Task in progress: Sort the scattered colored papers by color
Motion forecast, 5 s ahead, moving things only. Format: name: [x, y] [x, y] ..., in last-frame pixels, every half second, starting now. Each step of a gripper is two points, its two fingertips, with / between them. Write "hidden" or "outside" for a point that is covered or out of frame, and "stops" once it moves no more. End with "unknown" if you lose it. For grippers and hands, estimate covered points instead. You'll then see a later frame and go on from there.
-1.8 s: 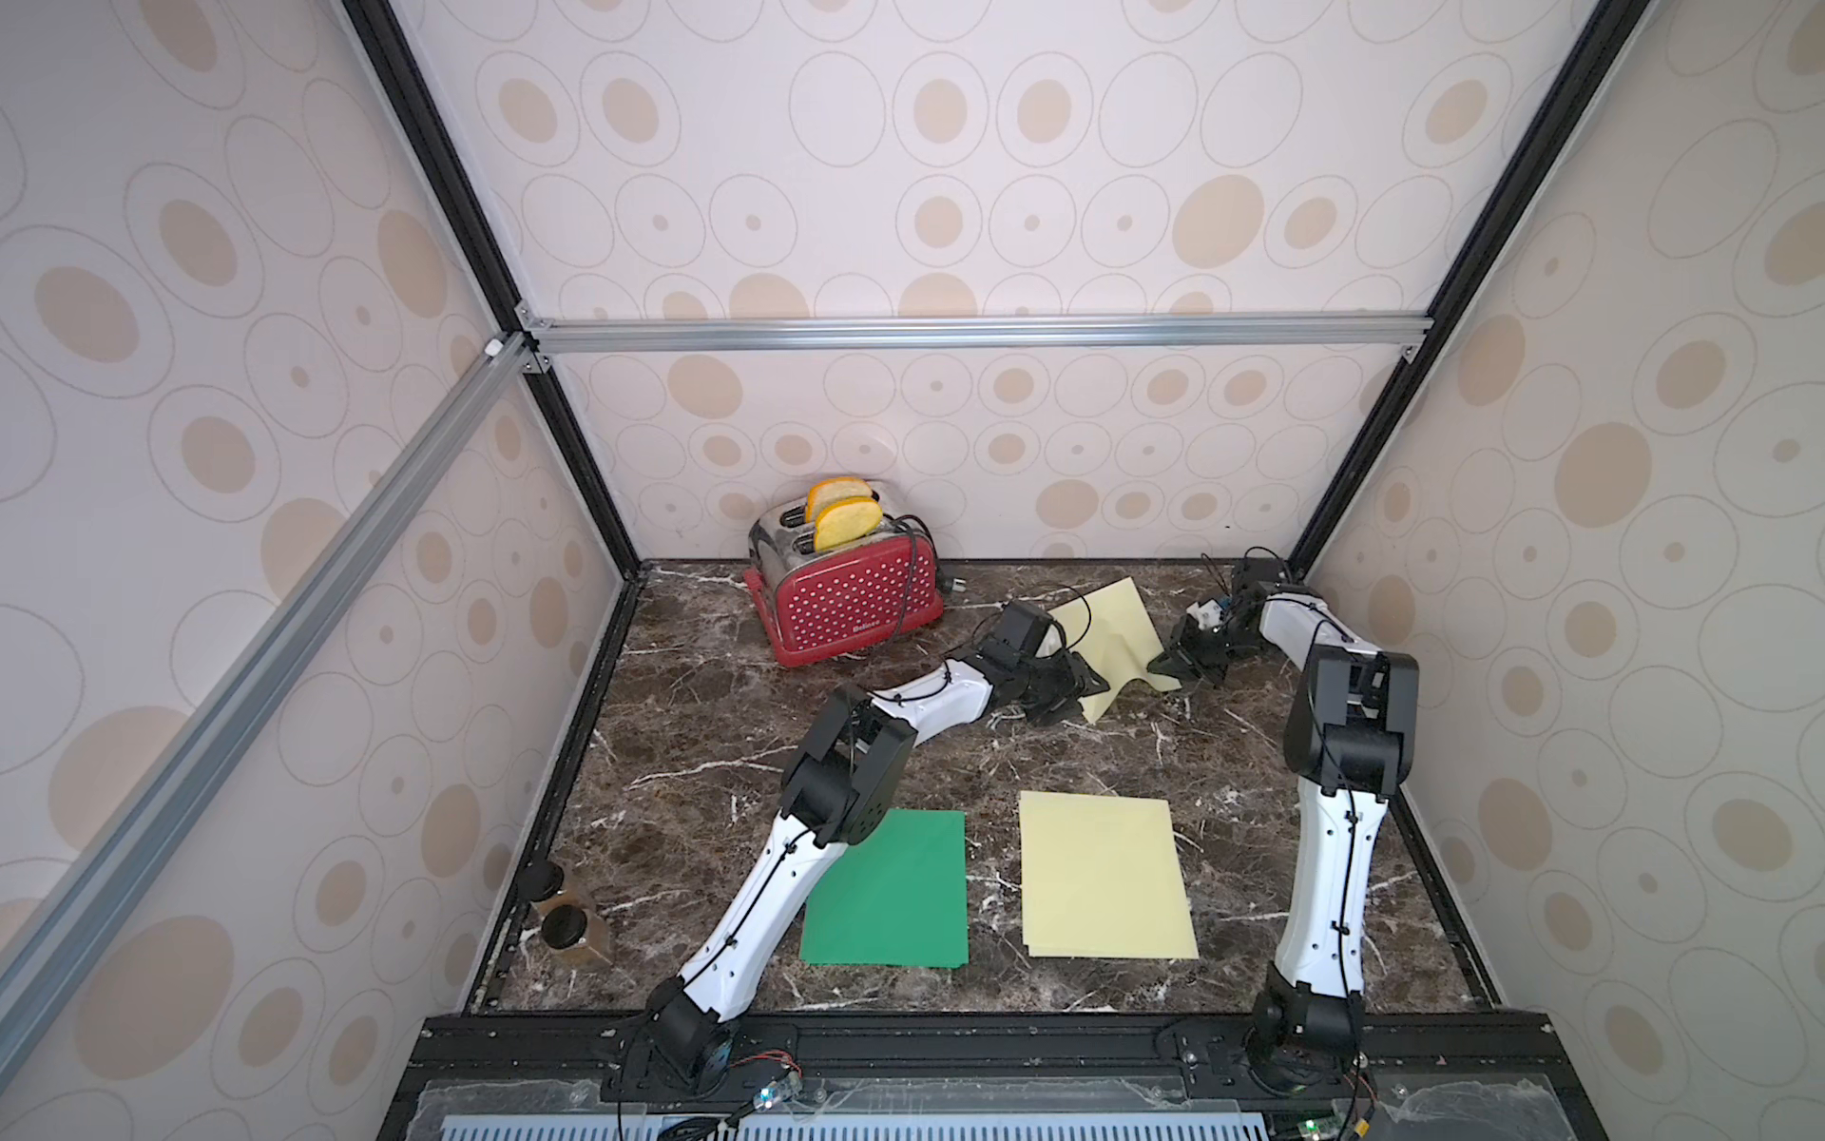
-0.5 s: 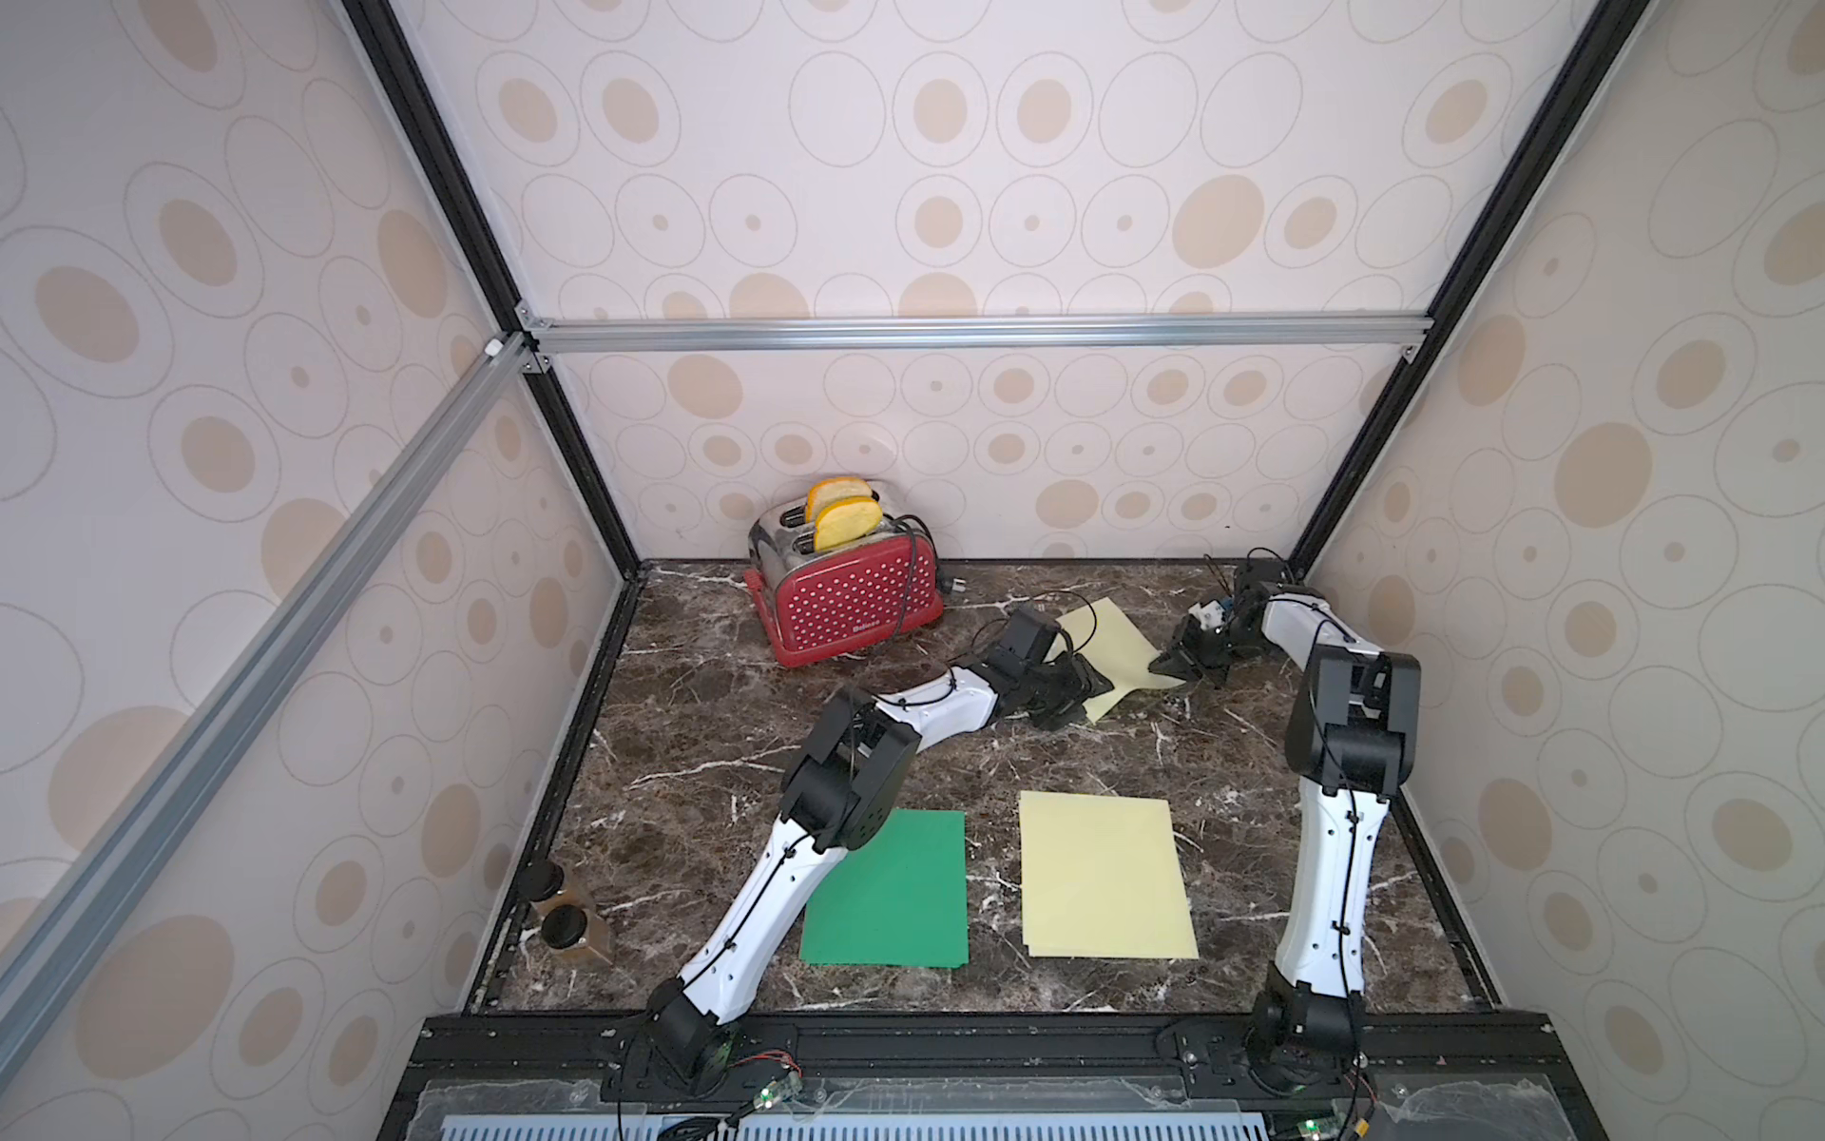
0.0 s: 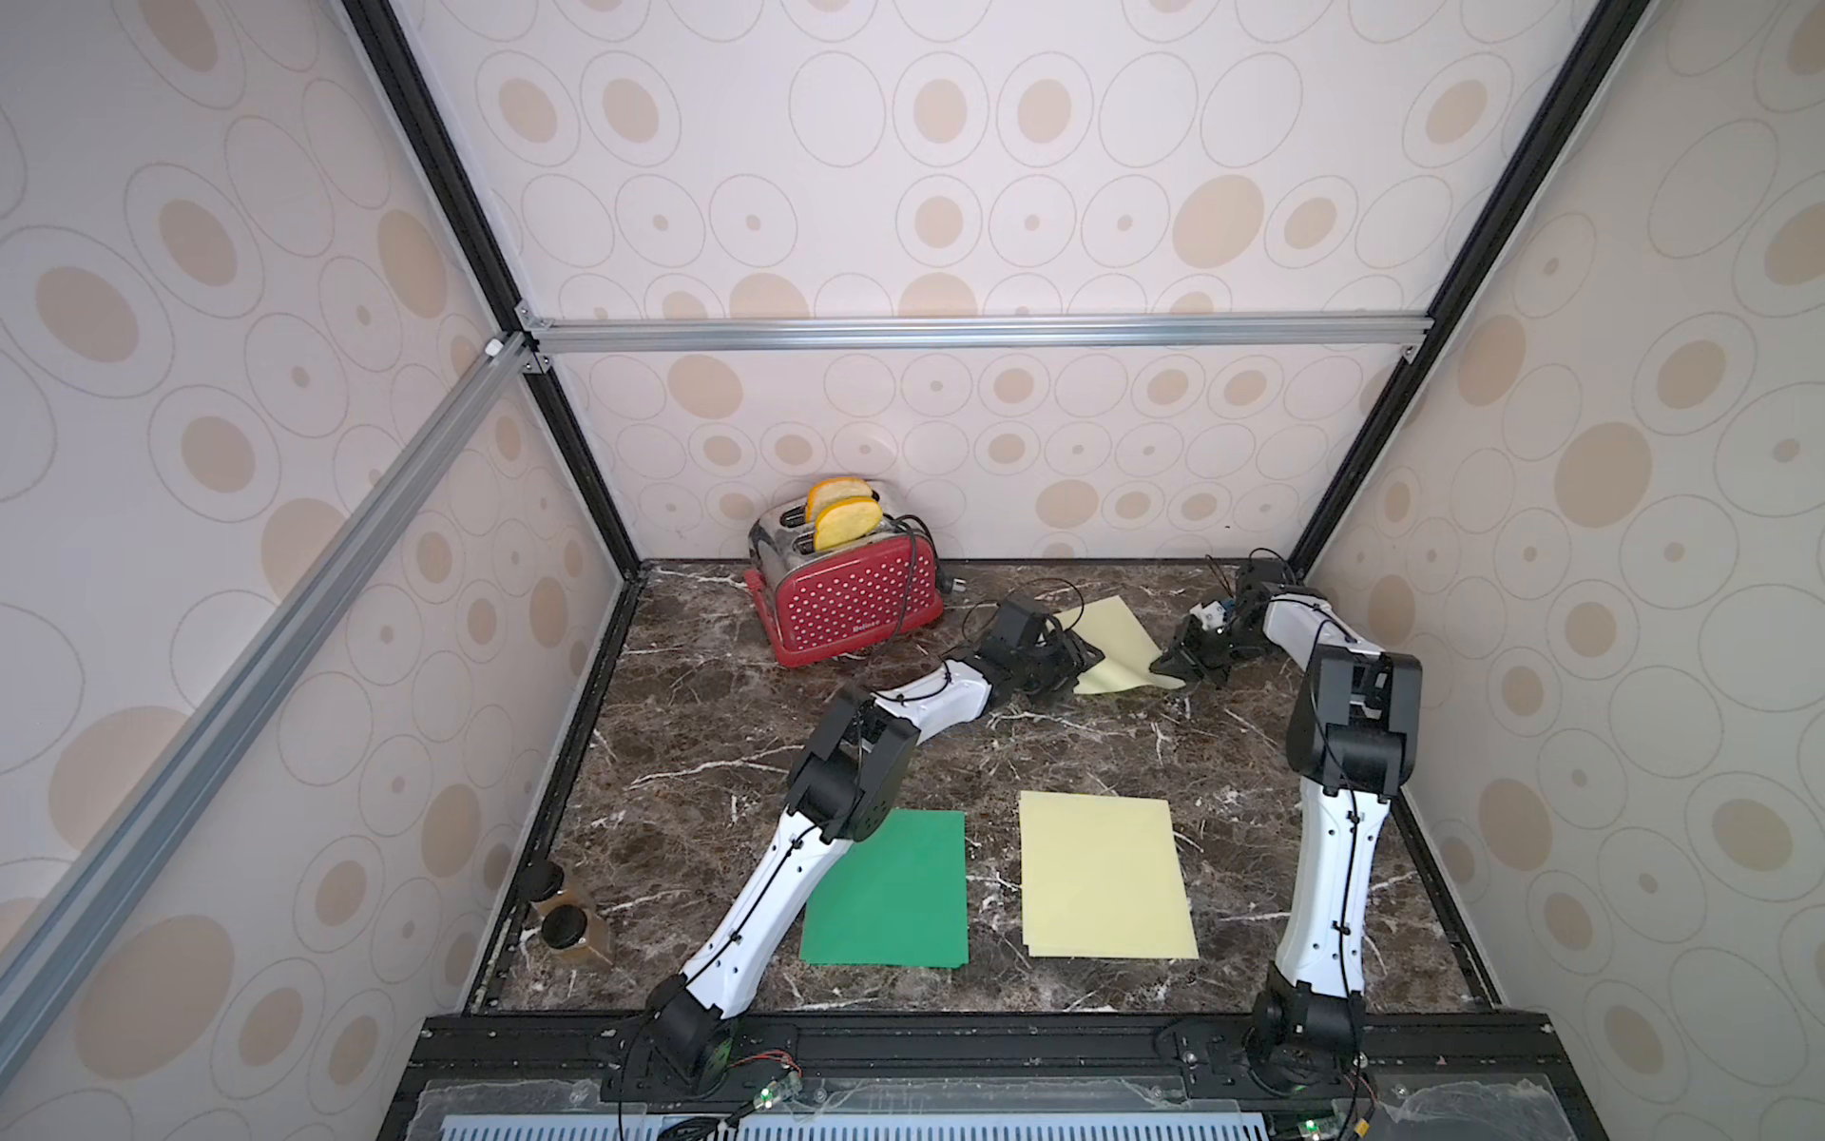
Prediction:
robot's left gripper: [1076, 677]/[1100, 653] [1051, 660]/[1080, 643] [1038, 680]/[1071, 670] [1053, 674]/[1085, 664] [1071, 655]/[1095, 636] [1033, 662]/[1063, 652] [1055, 684]/[1089, 681] [1026, 687]/[1061, 683] [1017, 696]/[1052, 692] [1024, 700]/[1059, 697] [1045, 694]/[1078, 686]
robot's right gripper: [1152, 668]/[1153, 669] [1153, 668]/[1154, 669] [1153, 668]/[1154, 669] [1153, 668]/[1154, 669] [1153, 668]/[1154, 669] [1153, 668]/[1154, 669] [1153, 669]/[1154, 670] [1158, 712]/[1159, 713] [1181, 638]/[1183, 639] [1177, 664]/[1178, 665] [1171, 675]/[1172, 675]

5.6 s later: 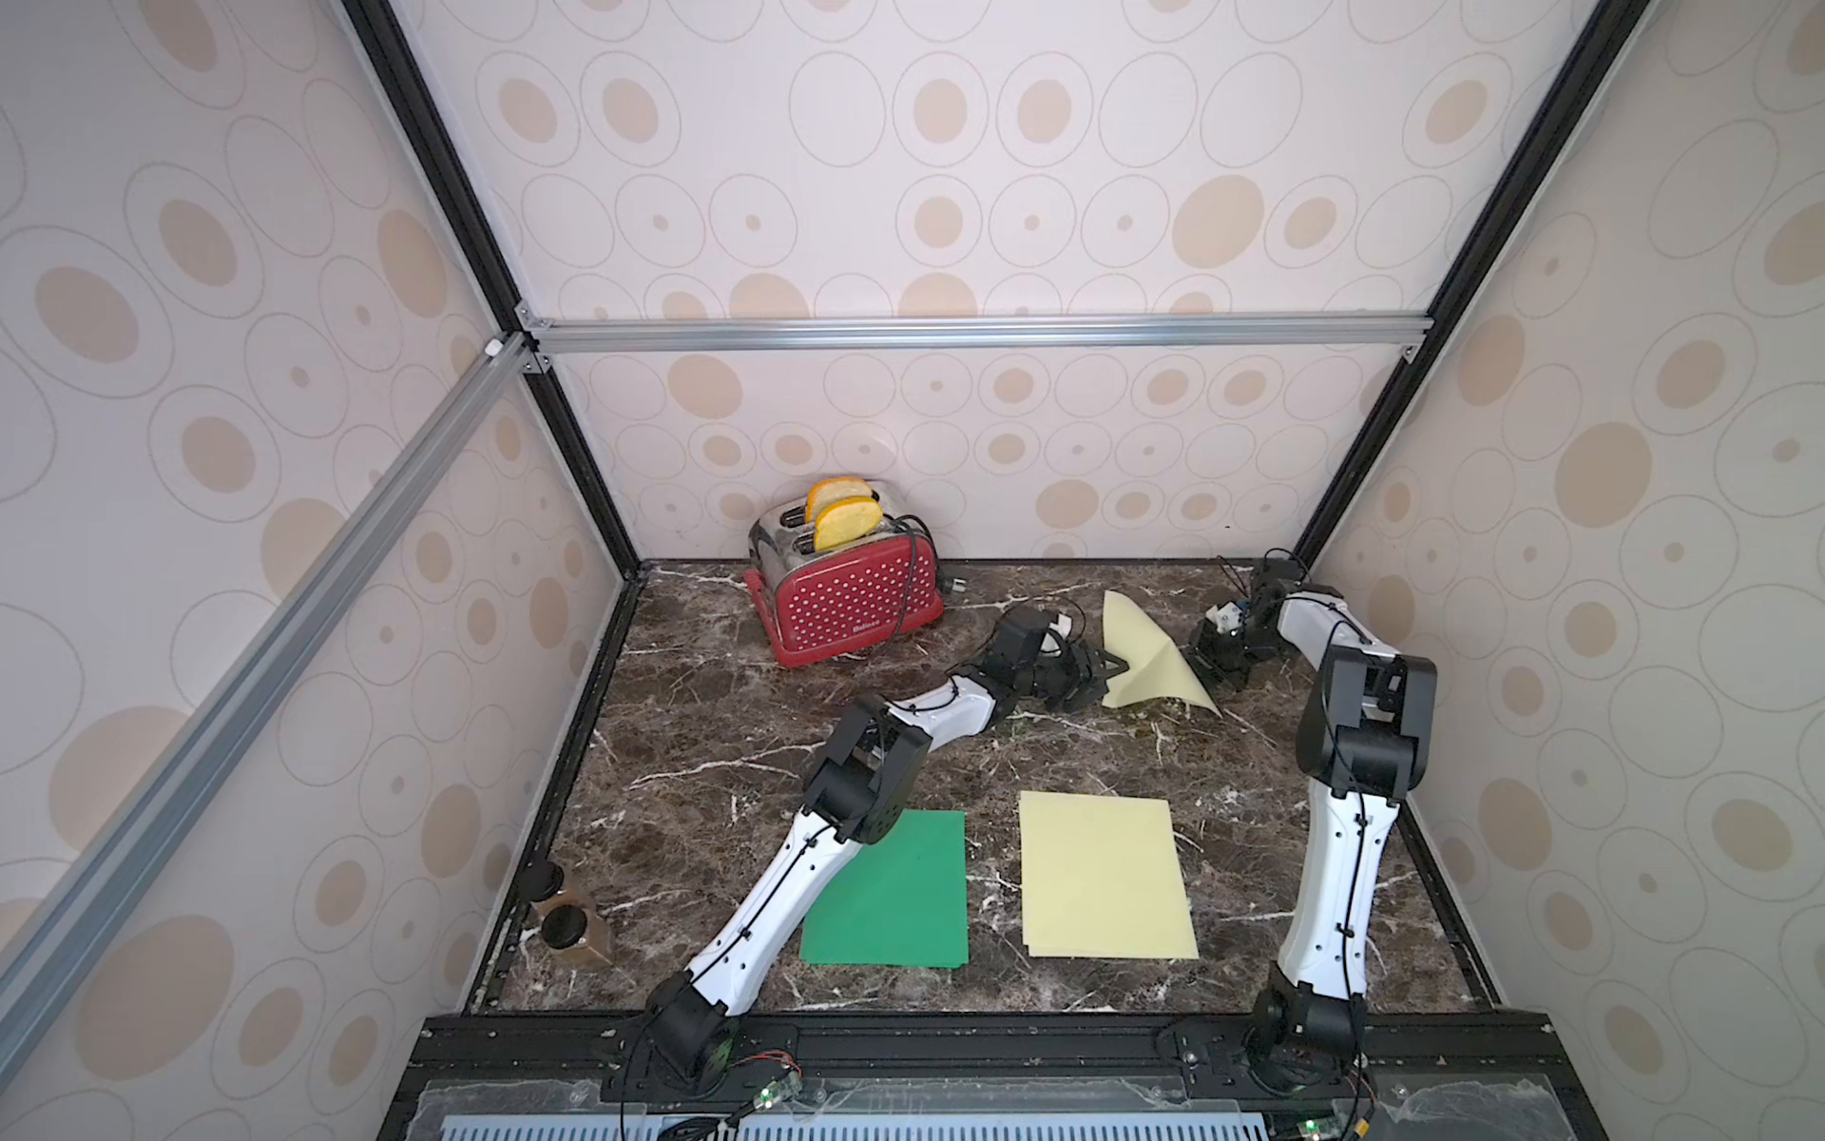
yellow paper sheet: [1146, 662] [1138, 671] [1129, 681] stops
robot's left gripper: [1111, 689]/[1130, 668] [1110, 691]/[1134, 678] [1054, 696]/[1088, 693] [1019, 707]/[1055, 710] [1027, 710]/[1064, 710] [1057, 717]/[1095, 716] [1032, 706]/[1070, 713] [1011, 698]/[1048, 708] [1035, 703]/[1072, 707] [1082, 700]/[1114, 686] [1090, 662]/[1110, 638]

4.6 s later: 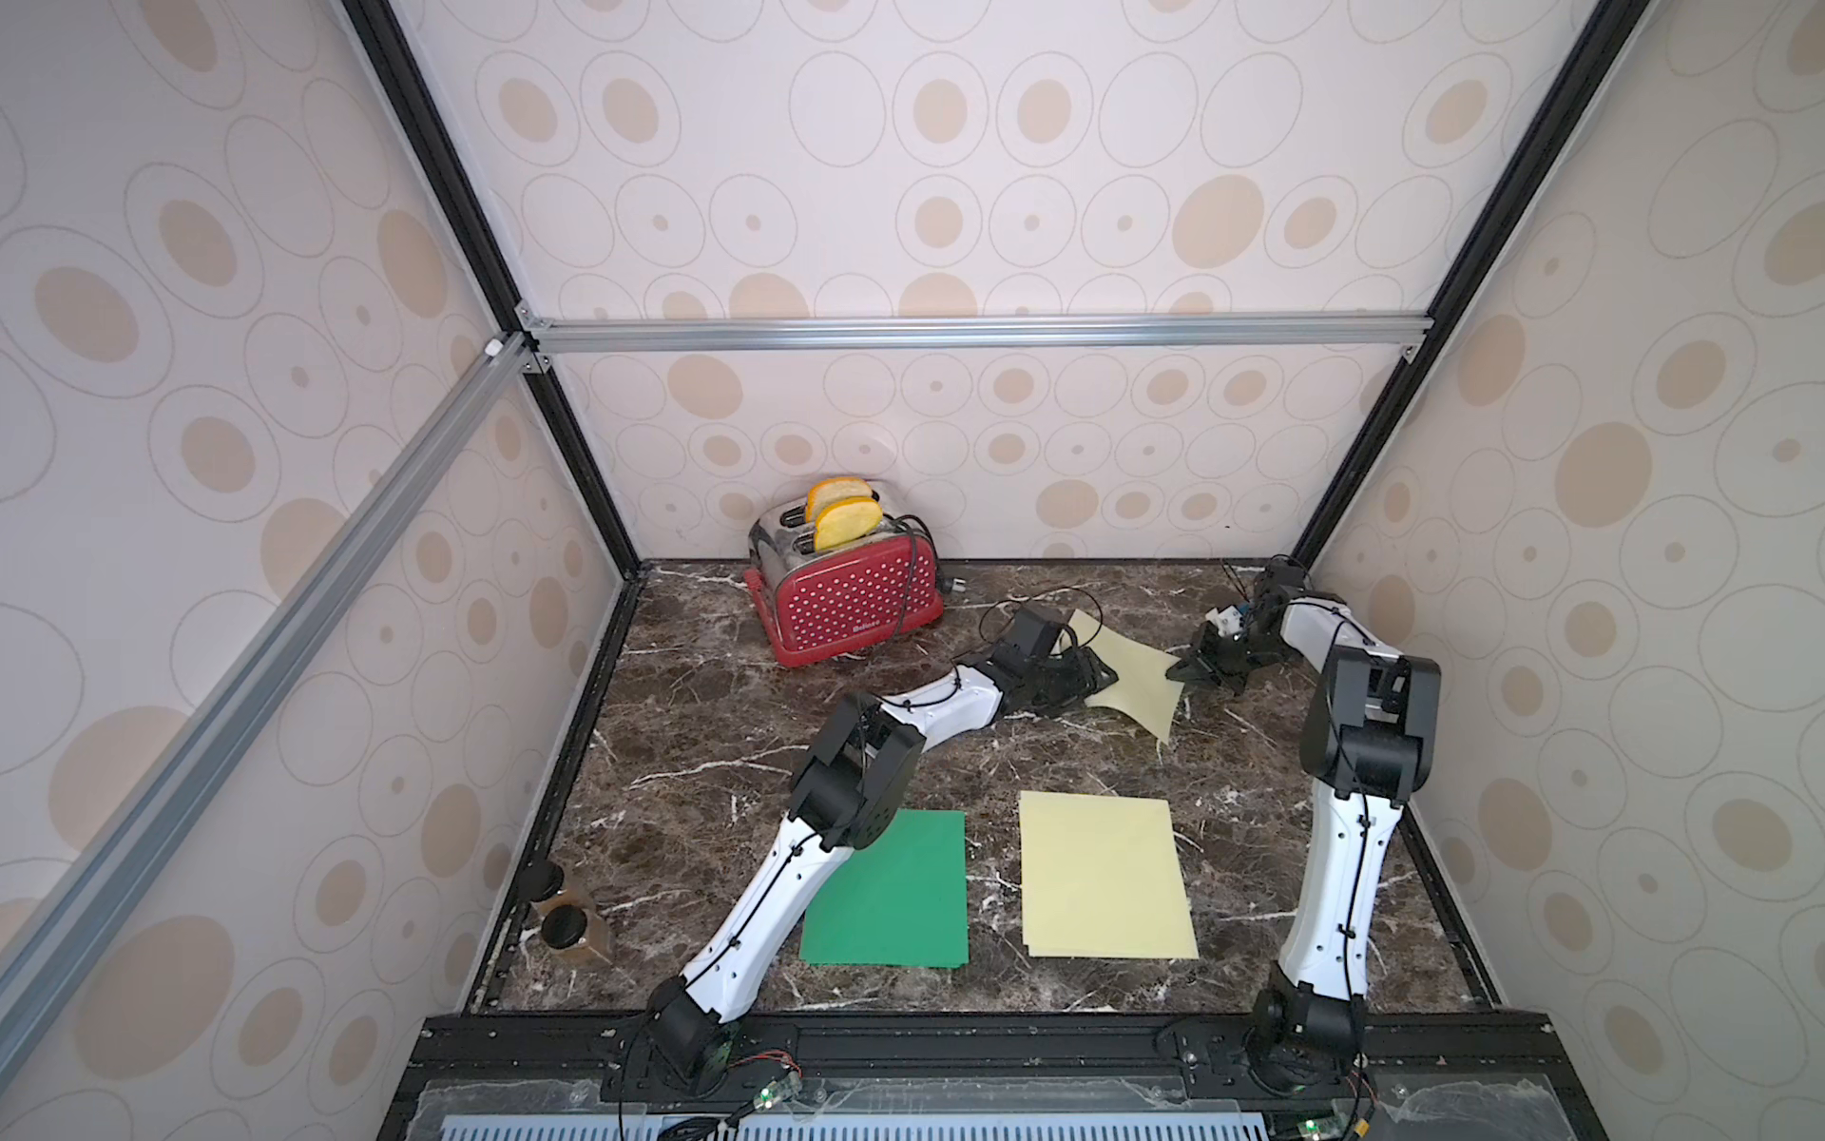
yellow paper sheet: [1126, 676] [1129, 687] [1124, 685] [1124, 683] [1132, 687] [1121, 679] [1105, 664] [1084, 680] [1121, 821] [1107, 875] [1088, 900]
robot's left gripper: [1084, 693]/[1113, 675] [1092, 657]/[1113, 635] [1072, 670]/[1103, 661] [1084, 682]/[1116, 675] [1097, 692]/[1130, 688] [1067, 684]/[1069, 684] [1076, 671]/[1077, 671] [1074, 661]/[1074, 661] [1126, 789]/[1127, 788] [1112, 856]/[1112, 856] [1093, 881]/[1093, 881]
robot's right gripper: [1168, 676]/[1169, 677] [1168, 676]/[1169, 677] [1168, 676]/[1169, 677] [1168, 676]/[1169, 677] [1168, 676]/[1169, 677] [1168, 676]/[1169, 677] [1177, 639]/[1186, 648] [1226, 615]/[1256, 635] [1214, 680]/[1243, 701] [1198, 721]/[1224, 741] [1185, 746]/[1210, 766]

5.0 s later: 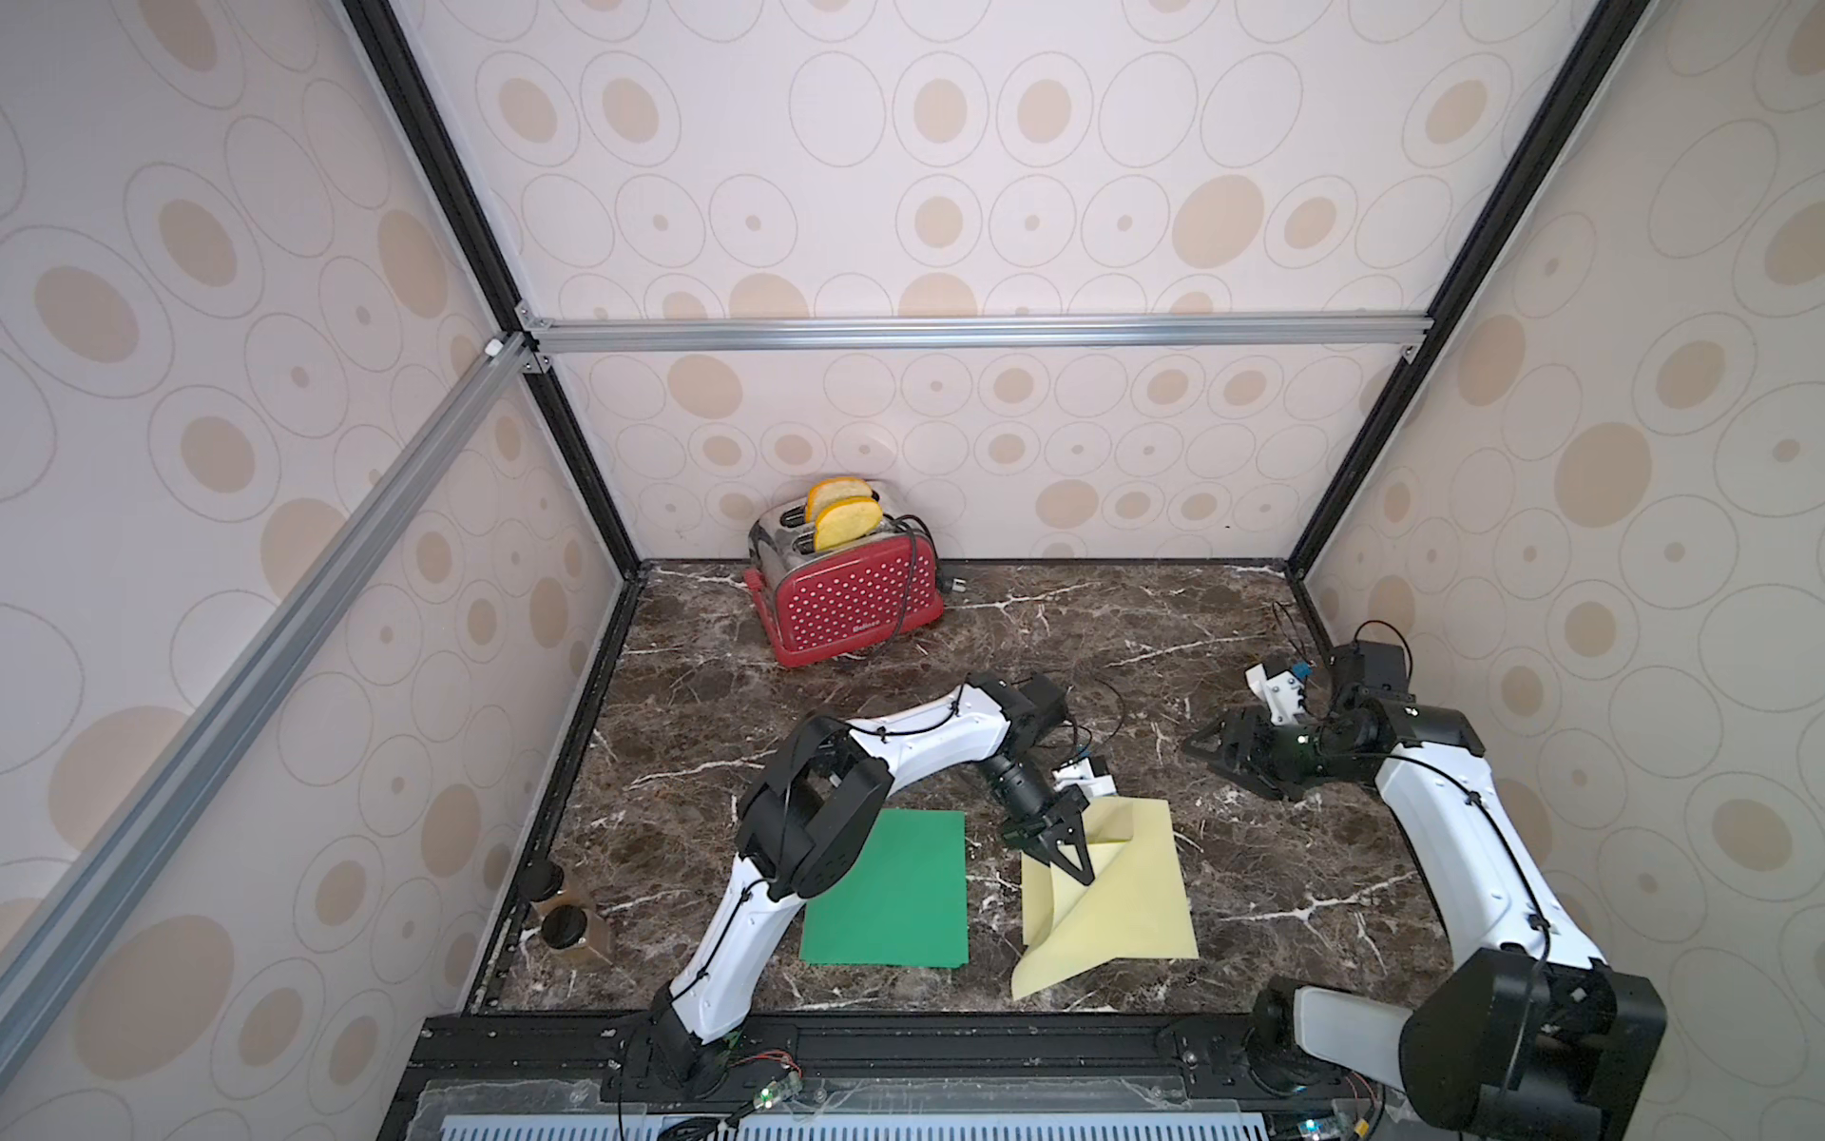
robot's left gripper: [1089, 883]/[1090, 883] [1066, 883]/[1066, 883] [1050, 827]/[1051, 828] [1059, 820]/[1060, 820] [1068, 842]/[1069, 843] [1061, 832]/[1062, 832] [1056, 830]/[1056, 830] [1054, 829]/[1055, 829] [1030, 812]/[1064, 834] [931, 681]/[986, 733] [692, 729]/[771, 744]
robot's right gripper: [1185, 745]/[1210, 765] [1184, 741]/[1209, 761] [1178, 761]/[1202, 782] [1152, 777]/[1169, 794] [1148, 780]/[1161, 793] [1145, 800]/[1155, 808] [1145, 819]/[1146, 820] [1146, 821]/[1147, 822] [1146, 821]/[1147, 822] [1149, 809]/[1157, 814] [1201, 703]/[1274, 710]

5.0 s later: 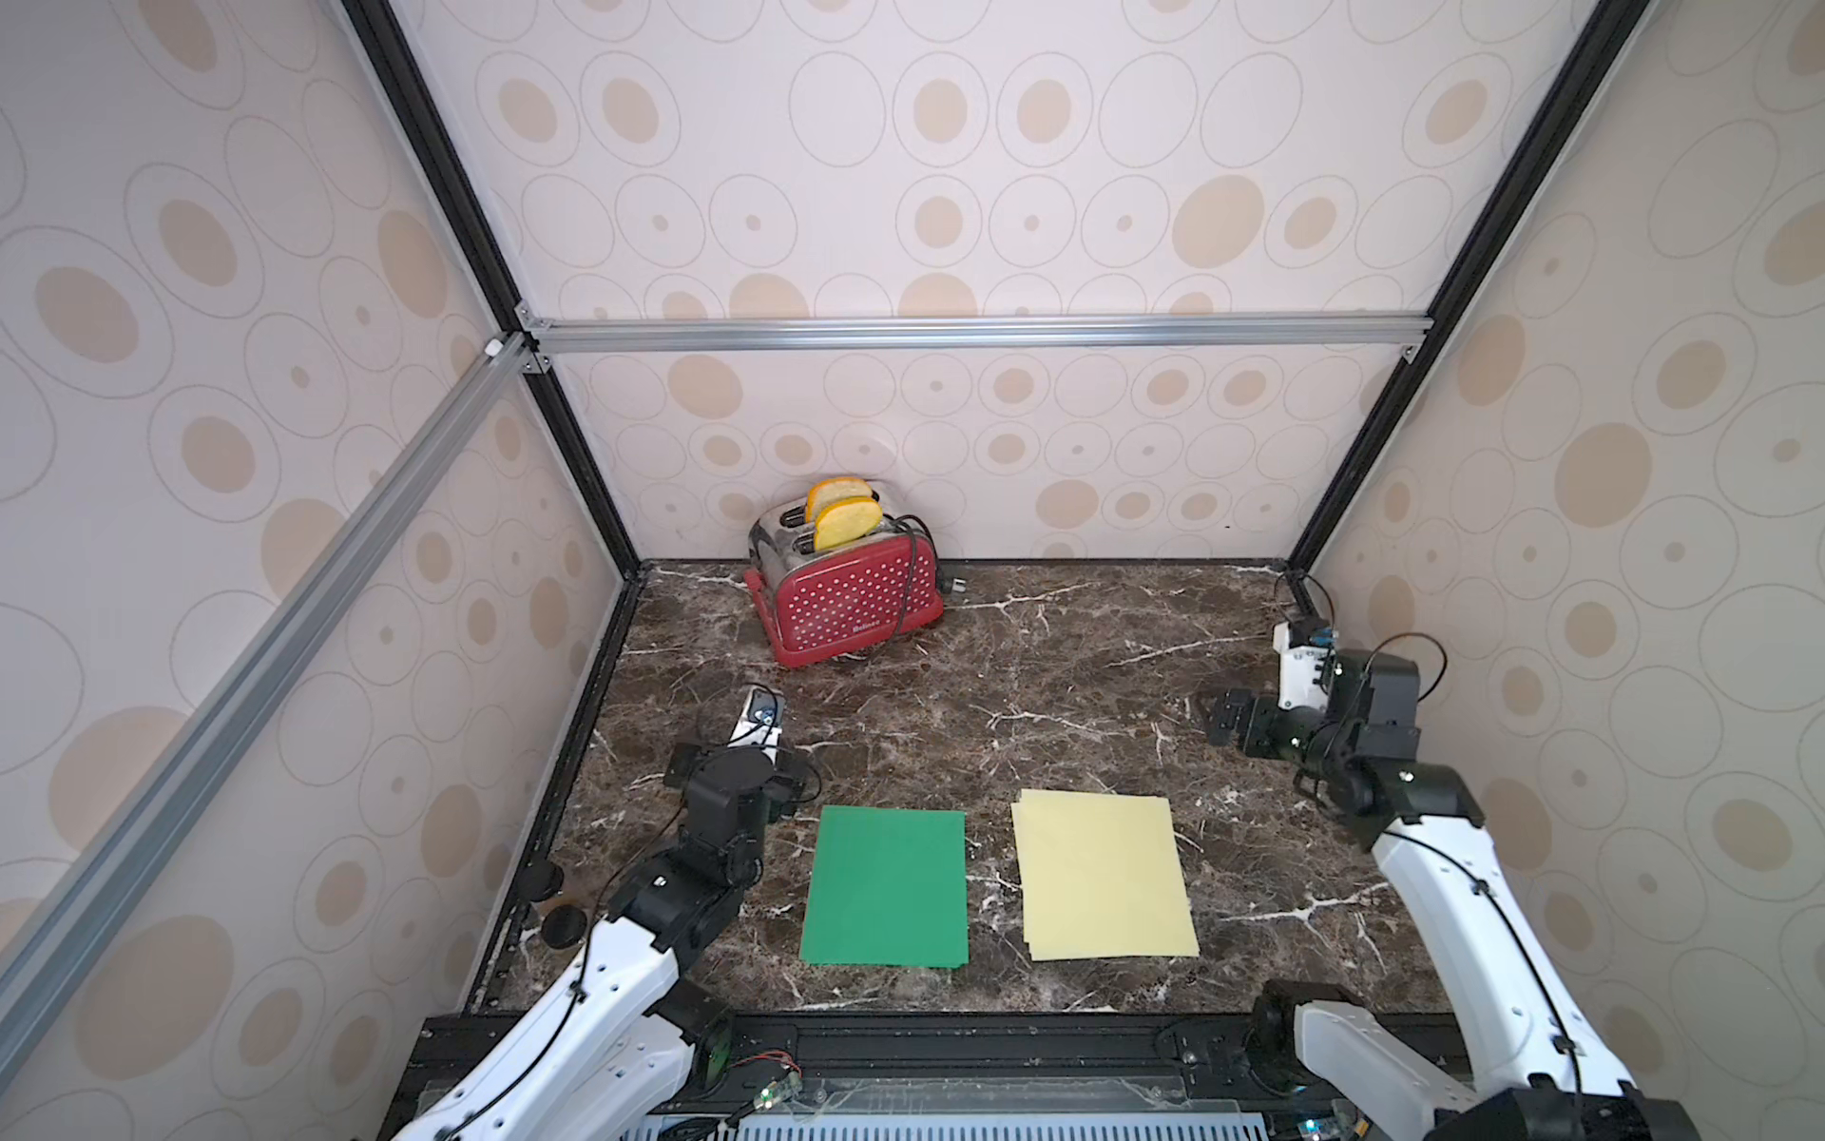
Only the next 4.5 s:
robot's left gripper: [700, 722]/[780, 739] [665, 731]/[743, 725] [670, 726]/[743, 717] stops
robot's right gripper: [1200, 699]/[1272, 707] [1222, 727]/[1299, 735] [1198, 721]/[1270, 719] stops

